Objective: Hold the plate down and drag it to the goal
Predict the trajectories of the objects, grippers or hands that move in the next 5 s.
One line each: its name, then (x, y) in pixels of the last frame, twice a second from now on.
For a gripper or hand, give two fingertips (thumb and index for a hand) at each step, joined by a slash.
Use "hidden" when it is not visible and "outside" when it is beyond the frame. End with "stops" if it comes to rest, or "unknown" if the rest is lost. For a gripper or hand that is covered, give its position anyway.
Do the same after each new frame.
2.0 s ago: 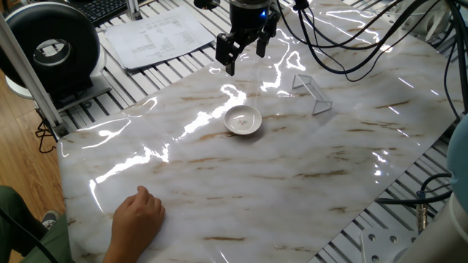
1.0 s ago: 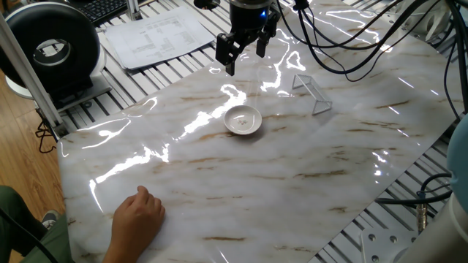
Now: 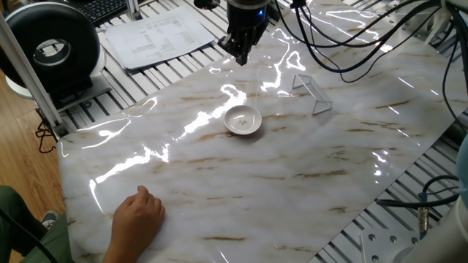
human hand on the left: outside (64, 210)/(64, 198) (58, 216)/(61, 205) (45, 228)/(53, 217) outside outside outside outside outside outside outside
gripper: (240, 64)/(241, 63) (239, 63)/(239, 63) (231, 67)/(231, 67) (222, 79)/(222, 79) (218, 86)/(219, 86) (225, 91)/(225, 91) (227, 96)/(227, 96) (227, 103)/(228, 103) (247, 112)/(247, 111) (254, 112)/(255, 112) (252, 115)/(252, 115)

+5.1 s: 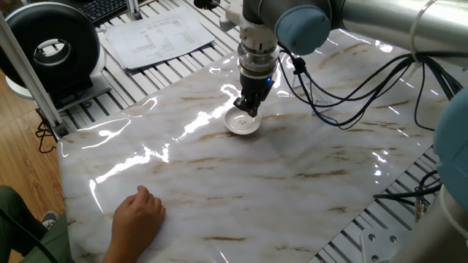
small white plate: (242, 121) (245, 120) (250, 118) (255, 116) (263, 112) (273, 107) (282, 103) (287, 102) stops
gripper: (252, 115)/(252, 115) (251, 120)/(252, 119) (255, 119)/(256, 119) (263, 113)/(264, 112) (271, 109)/(271, 109) (281, 105)/(281, 104) (289, 100)/(290, 100) (295, 98)/(295, 97) (290, 98)/(290, 98) (280, 101)/(280, 100) (271, 108)/(272, 108)

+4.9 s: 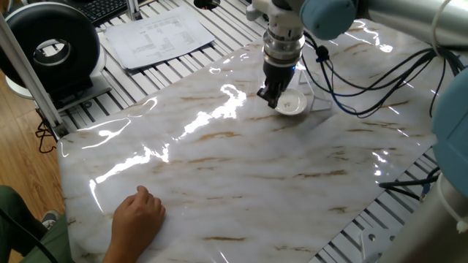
small white plate: (289, 102) (289, 102) (292, 99) (298, 95) (301, 93) stops
gripper: (273, 106)/(273, 106) (269, 114)/(270, 113) (274, 113)/(274, 113) (279, 110)/(280, 110) (284, 107)/(285, 106) (288, 105)/(288, 104) (283, 102)/(284, 102) (272, 100)/(272, 100) (256, 95)/(256, 95) (258, 87)/(259, 87) (250, 83)/(250, 82)

